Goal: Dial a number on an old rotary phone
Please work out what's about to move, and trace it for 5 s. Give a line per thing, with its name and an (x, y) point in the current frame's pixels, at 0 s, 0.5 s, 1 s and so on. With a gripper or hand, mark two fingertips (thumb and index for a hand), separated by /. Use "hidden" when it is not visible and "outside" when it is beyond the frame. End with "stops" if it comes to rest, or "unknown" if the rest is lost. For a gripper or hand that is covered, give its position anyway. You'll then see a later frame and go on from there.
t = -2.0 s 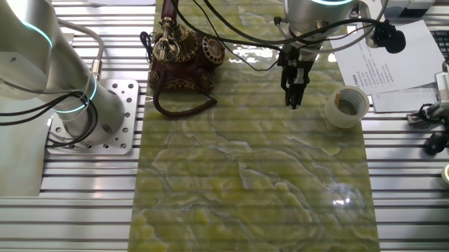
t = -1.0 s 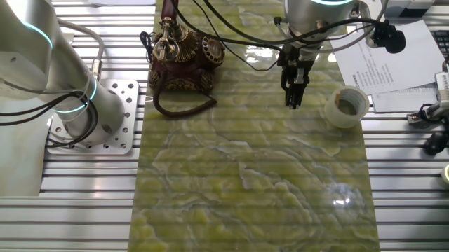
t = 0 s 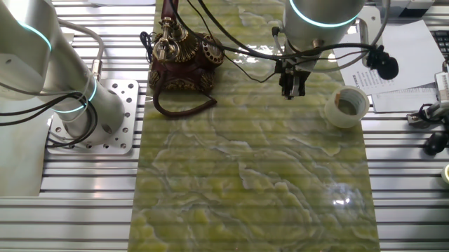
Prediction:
gripper: (286, 77)/(286, 96) (286, 87)/(286, 87) stops

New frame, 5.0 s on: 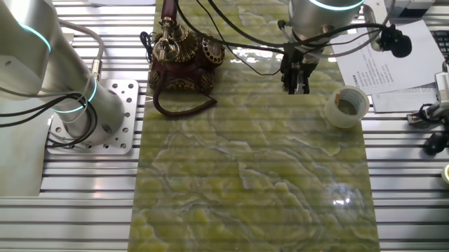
gripper: (287, 88)/(287, 88) (297, 85)/(297, 85) (301, 76)/(301, 76) (302, 68)/(304, 74) (303, 71)/(305, 77) (309, 79)/(312, 85) (313, 78)/(318, 90) (318, 79)/(324, 90) (323, 86)/(326, 92) (326, 87)/(329, 93) (330, 87)/(332, 93)

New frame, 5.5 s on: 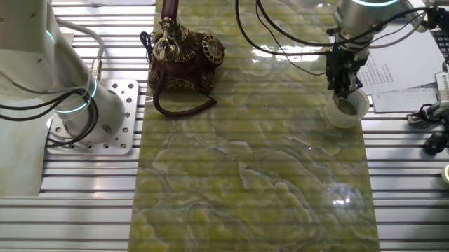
antique rotary phone: (184, 58) (184, 58) (185, 49) (186, 37) (187, 34) stops
human hand: outside (192, 29)/(173, 66) (195, 22)/(175, 48) (200, 12)/(177, 25) (204, 9)/(180, 22) (203, 8)/(181, 22) outside outside outside outside outside
gripper: (332, 89)/(336, 98) (335, 91)/(338, 97) (336, 93)/(339, 98) (335, 93)/(338, 99) (335, 94)/(338, 99) (336, 97)/(337, 99) stops

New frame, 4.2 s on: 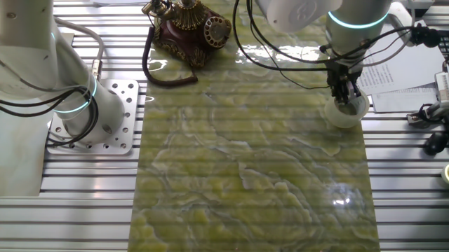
gripper: (337, 97)/(338, 101) (336, 96)/(338, 101) (337, 97)/(338, 99) (336, 95)/(339, 101) (337, 97)/(338, 99) (336, 96)/(339, 101) (334, 97)/(337, 103) (335, 99)/(337, 101) (336, 98)/(337, 100) (340, 96)/(341, 98) (345, 91)/(346, 93)

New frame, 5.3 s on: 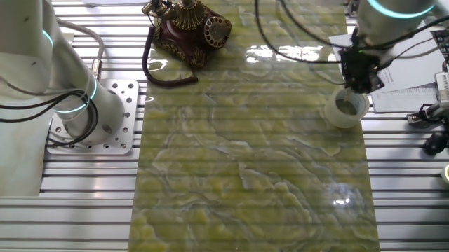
small wooden stick: (347, 94) (341, 77) (336, 61) (318, 47) (312, 47) (313, 48) (305, 42) (294, 34) (284, 30) (276, 28) (269, 25)
gripper: (348, 87)/(350, 89) (349, 69)/(350, 71) (338, 55)/(339, 57) (322, 40)/(323, 43) (316, 41)/(316, 43) (317, 41)/(318, 43) (315, 41)/(316, 43) (307, 26)/(308, 29) (275, 24)/(276, 26) (274, 20)/(275, 23) (272, 20)/(273, 23)

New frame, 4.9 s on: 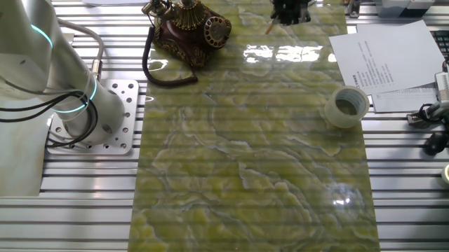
small wooden stick: (271, 27) (264, 18) (250, 17) (236, 15) (233, 15) (232, 16) (229, 14) (221, 14) (214, 16) stops
gripper: (273, 21)/(274, 23) (267, 13)/(267, 15) (249, 9)/(250, 11) (240, 8)/(241, 11) (235, 10)/(235, 12) (235, 10)/(235, 12) (231, 6)/(232, 9) (223, 9)/(224, 11) (219, 10)/(220, 13) stops

